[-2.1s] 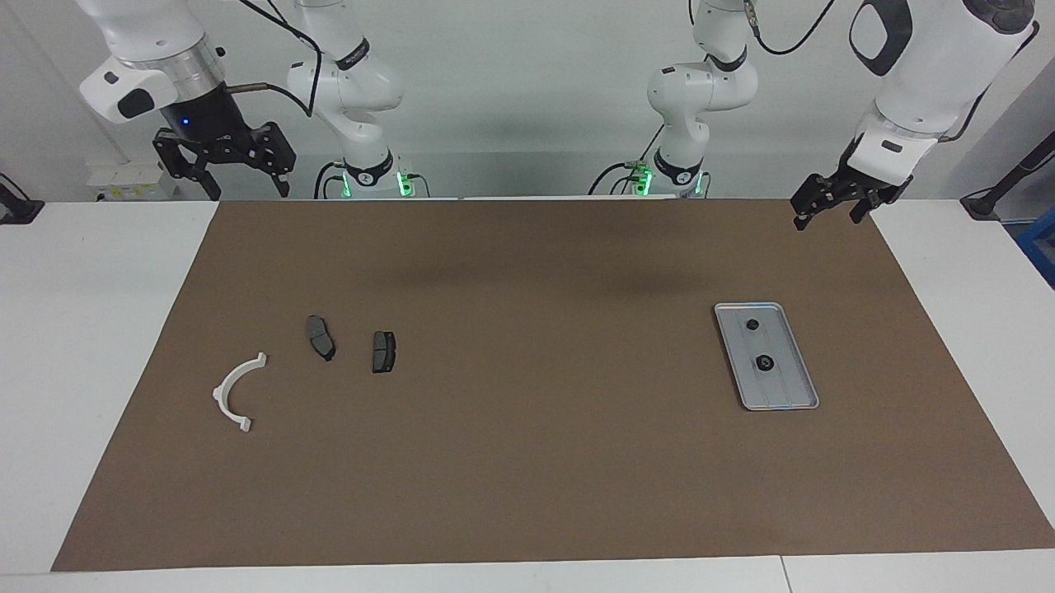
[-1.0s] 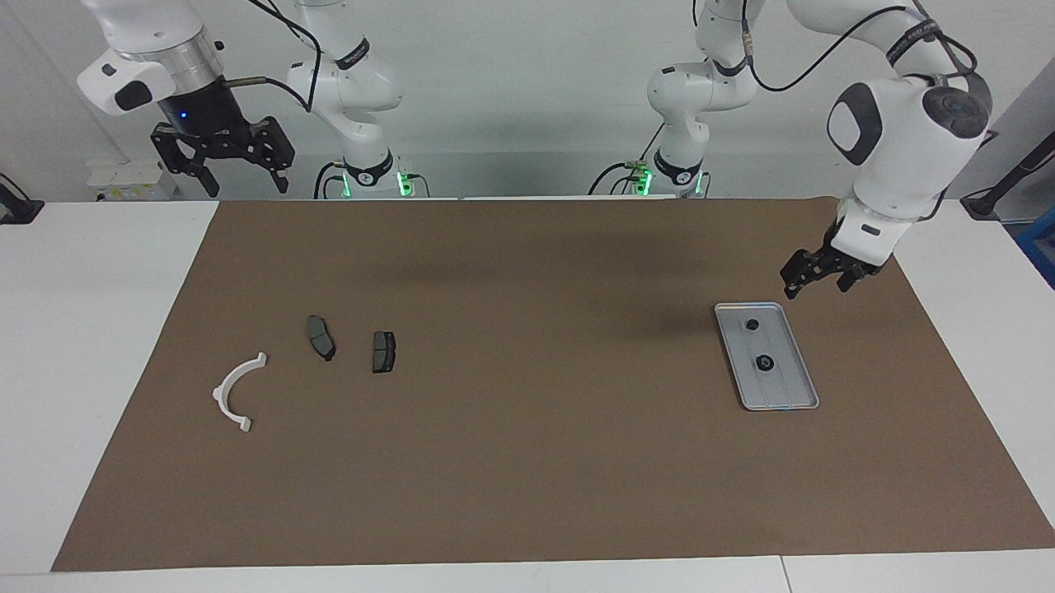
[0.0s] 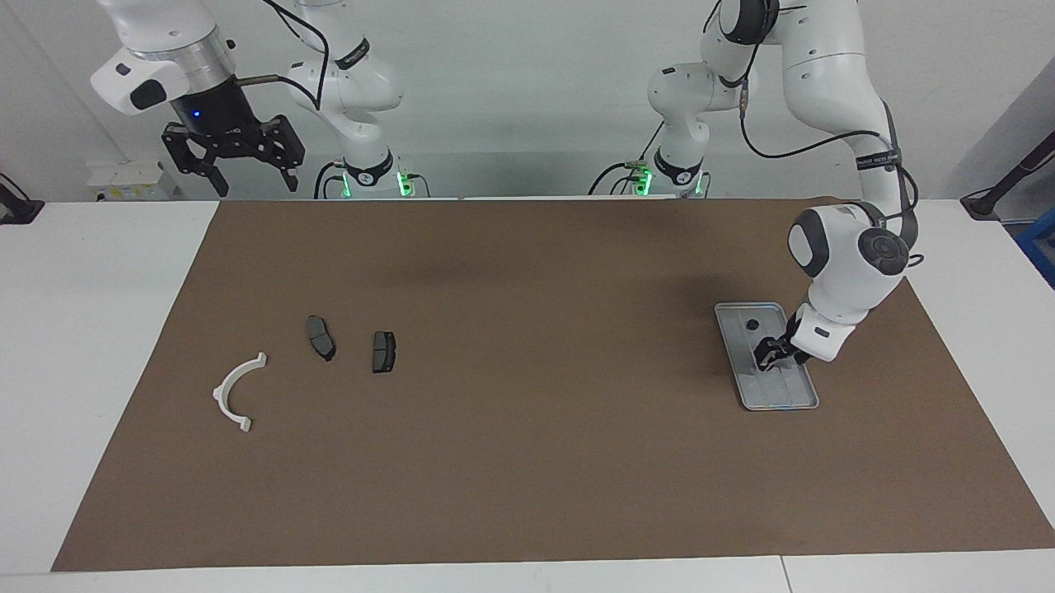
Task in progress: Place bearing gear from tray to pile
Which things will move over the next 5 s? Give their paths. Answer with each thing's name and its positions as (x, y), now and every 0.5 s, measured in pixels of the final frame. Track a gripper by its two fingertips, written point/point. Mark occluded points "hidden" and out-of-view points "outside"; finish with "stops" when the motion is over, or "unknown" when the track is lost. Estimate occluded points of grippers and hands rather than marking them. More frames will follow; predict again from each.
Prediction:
larger black bearing gear: (765, 362) (765, 362) (765, 362) (748, 364) (681, 360) (578, 346) stops
robot's left gripper: (767, 367)/(800, 360) (761, 368)/(790, 360) (759, 366)/(783, 359) (758, 366)/(772, 362) (655, 363)/(667, 355) (576, 352)/(588, 344) (572, 353)/(586, 342) (617, 345)/(653, 326) (730, 337)/(773, 331) (746, 330)/(781, 328) (741, 322)/(770, 319)
robot's right gripper: (227, 192)/(291, 187) (238, 191)/(301, 186) (254, 198)/(315, 192) (285, 228)/(343, 225) (320, 256)/(375, 253) (320, 258)/(376, 256) (321, 258)/(376, 256) (348, 256)/(402, 257) (438, 263)/(488, 268) (515, 287)/(560, 296) (552, 320)/(594, 333)

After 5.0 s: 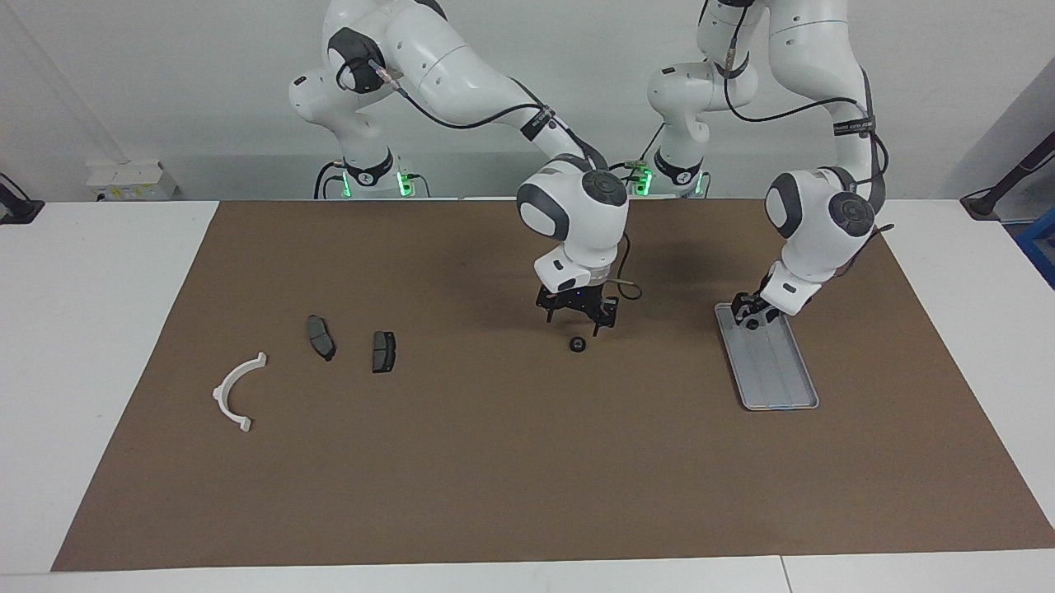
larger black bearing gear: (577, 344) (577, 344) (577, 344) (577, 344) (577, 344) (570, 347) (537, 355) (418, 381) (348, 409) (331, 419) (317, 427)
smaller black bearing gear: (752, 324) (752, 324) (752, 324) (771, 309) (774, 287) (759, 286) (729, 294) (650, 318) (562, 344) (569, 352) (572, 352)
robot's left gripper: (741, 322)/(770, 319) (741, 325)/(766, 321) (747, 325)/(757, 323) (769, 312)/(779, 310) (774, 285)/(784, 282) (766, 283)/(776, 280) (736, 295)/(745, 290) (643, 319)/(651, 313) (562, 350)/(570, 345) (568, 357)/(575, 351) (582, 360)/(605, 344)
robot's right gripper: (552, 321)/(594, 333) (555, 338)/(597, 351) (559, 340)/(601, 353) (559, 343)/(600, 356) (568, 348)/(594, 355) (575, 349)/(591, 353) (534, 356)/(551, 361) (410, 385)/(430, 385) (343, 413)/(362, 413) (331, 426)/(350, 425) (308, 430)/(327, 429)

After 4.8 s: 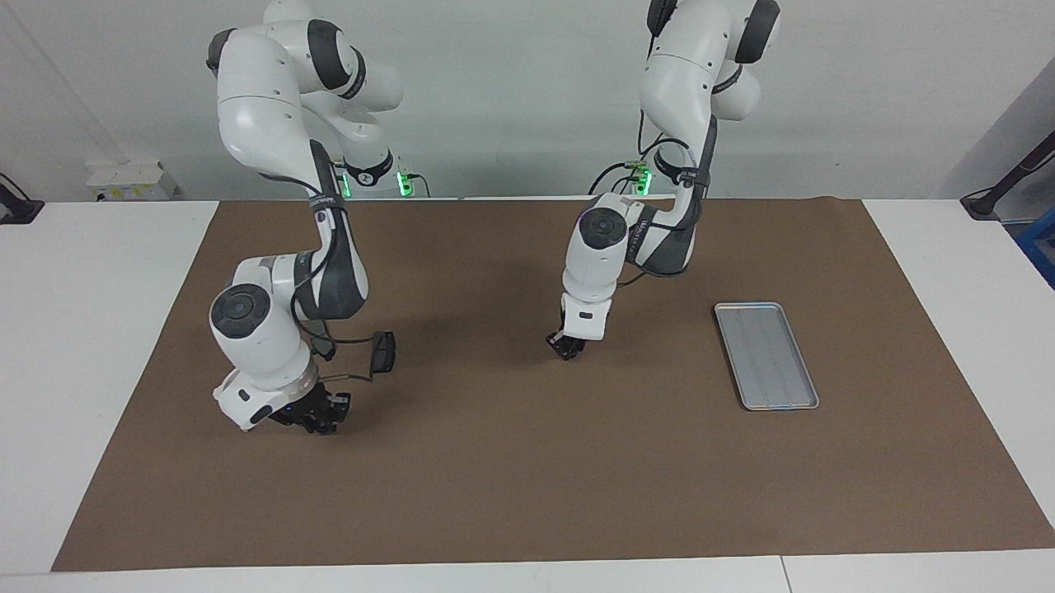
robot's left gripper: (567, 359)/(579, 350) (660, 337)/(696, 313) (761, 256)/(804, 238) (781, 247)/(826, 233) (776, 257)/(823, 246) (780, 241)/(828, 231) (780, 232)/(829, 222) stops
robot's right gripper: (314, 429)/(333, 428) (311, 431)/(330, 430) (314, 435)/(333, 434) (304, 434)/(348, 431) (335, 381)/(390, 378) (493, 311)/(541, 320) (557, 304)/(601, 312) (550, 327)/(592, 336) (543, 336)/(584, 346) (541, 341)/(582, 350) (542, 344)/(580, 354)

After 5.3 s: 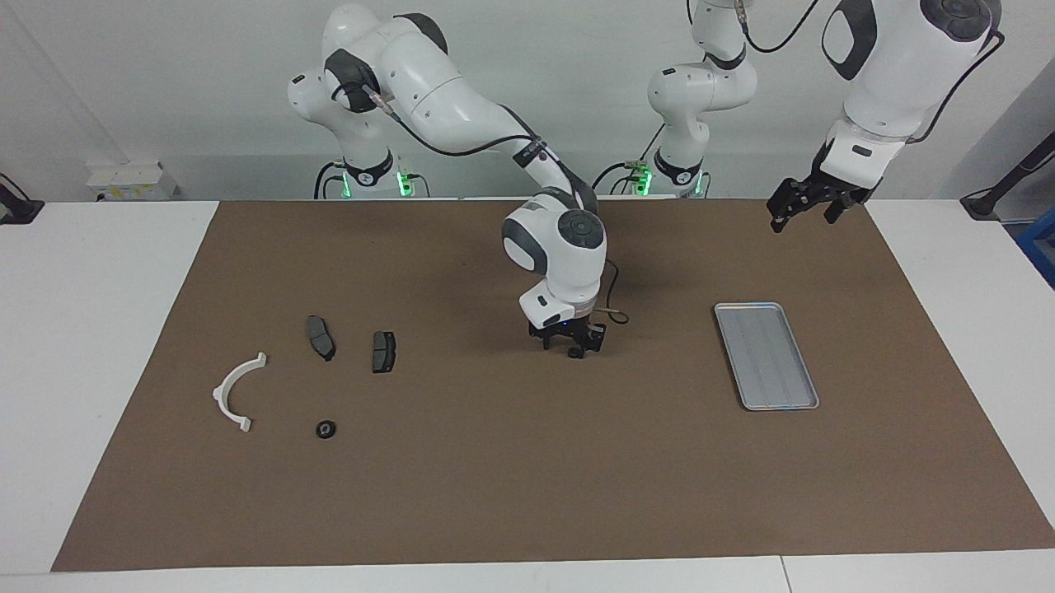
smaller black bearing gear: (574, 352) (572, 352) (562, 356) (510, 375) (427, 412) (387, 433) (381, 439) stops
robot's right gripper: (547, 348)/(581, 356) (562, 354)/(576, 357) (560, 353)/(574, 357) (507, 373)/(522, 376) (417, 411)/(434, 411) (373, 441)/(389, 439) (364, 440)/(400, 434) (348, 436)/(399, 428) (327, 405)/(381, 397) (288, 353)/(347, 346) (240, 273)/(303, 264)

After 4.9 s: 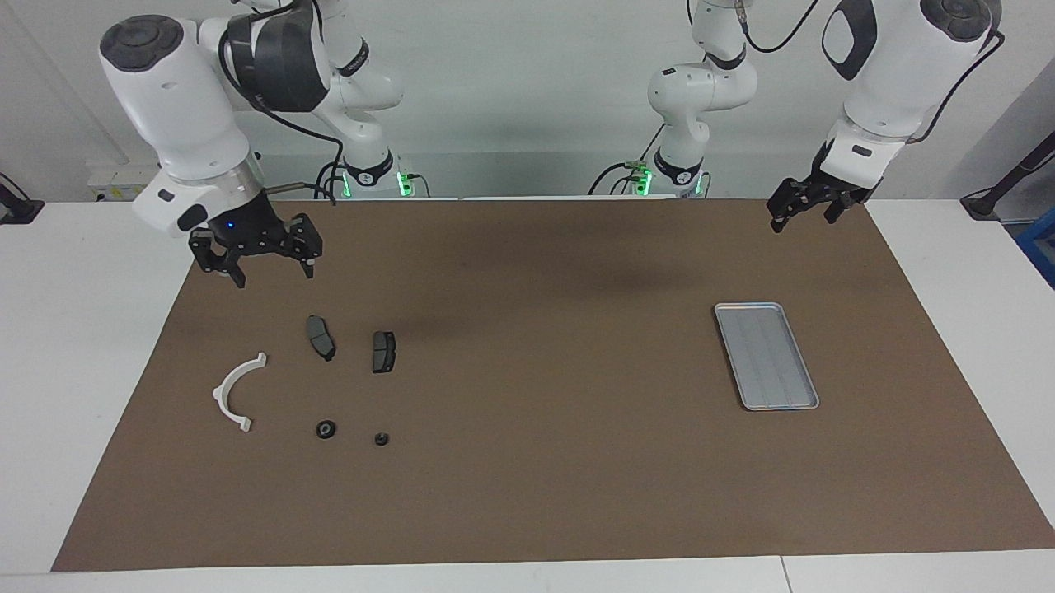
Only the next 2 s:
robot's right gripper: (243, 281)/(306, 272) (238, 220)/(300, 212) (237, 196)/(299, 189) stops

